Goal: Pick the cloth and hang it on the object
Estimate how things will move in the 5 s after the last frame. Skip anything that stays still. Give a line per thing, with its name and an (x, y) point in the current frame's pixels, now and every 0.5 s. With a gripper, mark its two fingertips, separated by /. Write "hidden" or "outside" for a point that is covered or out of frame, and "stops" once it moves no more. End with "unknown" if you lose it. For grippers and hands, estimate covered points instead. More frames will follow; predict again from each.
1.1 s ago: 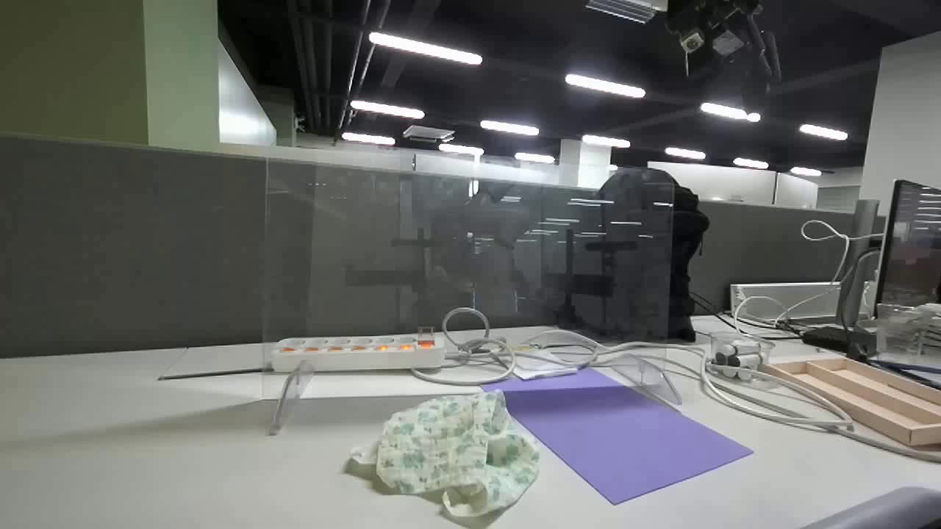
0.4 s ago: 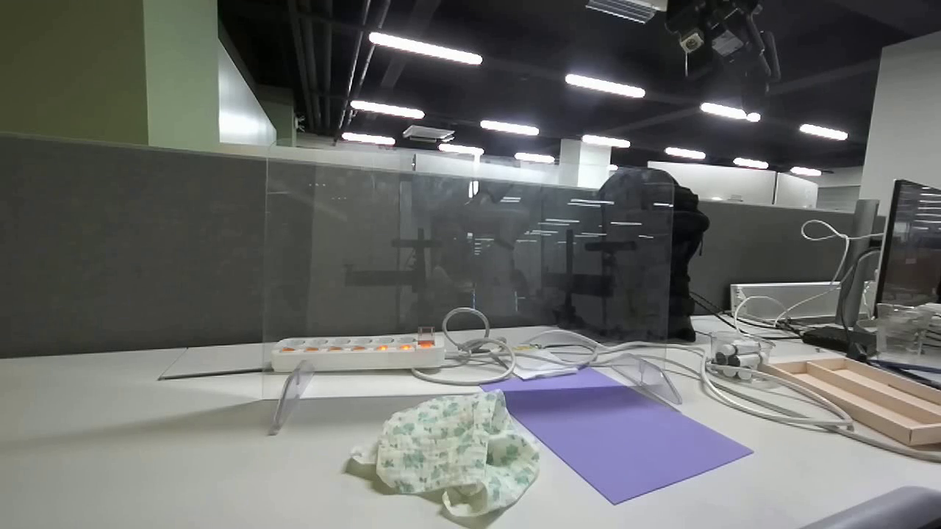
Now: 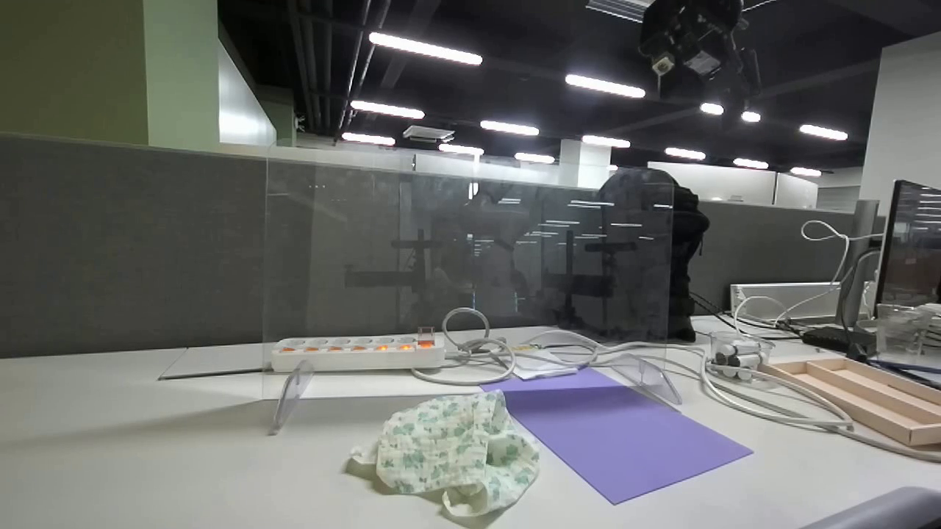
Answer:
gripper: (728, 130)/(672, 99) (620, 207)/(553, 194) (573, 273)/(500, 263) (575, 283)/(505, 278) (548, 313)/(482, 321) (542, 349)/(478, 366) (540, 400)/(471, 417) (538, 427)/(467, 439) (530, 433)/(462, 446) (497, 448)/(463, 455) (479, 449)/(478, 449)

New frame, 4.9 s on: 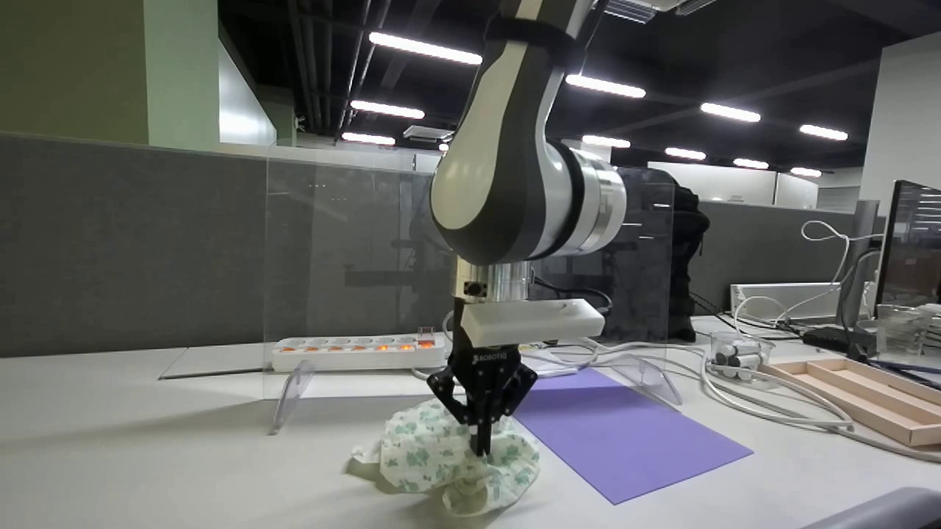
green floral cloth: (456, 454) (456, 439) (437, 385) (439, 296) (441, 239) (444, 198) (447, 157) (470, 179) (470, 198) stops
gripper: (481, 450)/(479, 450) (454, 393)/(453, 394) (424, 283)/(423, 283) (434, 176)/(433, 176) (441, 158)/(440, 158) (436, 128)/(435, 128) (453, 66)/(452, 66) (482, 97)/(481, 97) (495, 127)/(482, 127) (507, 119)/(469, 121) (506, 113)/(459, 115)

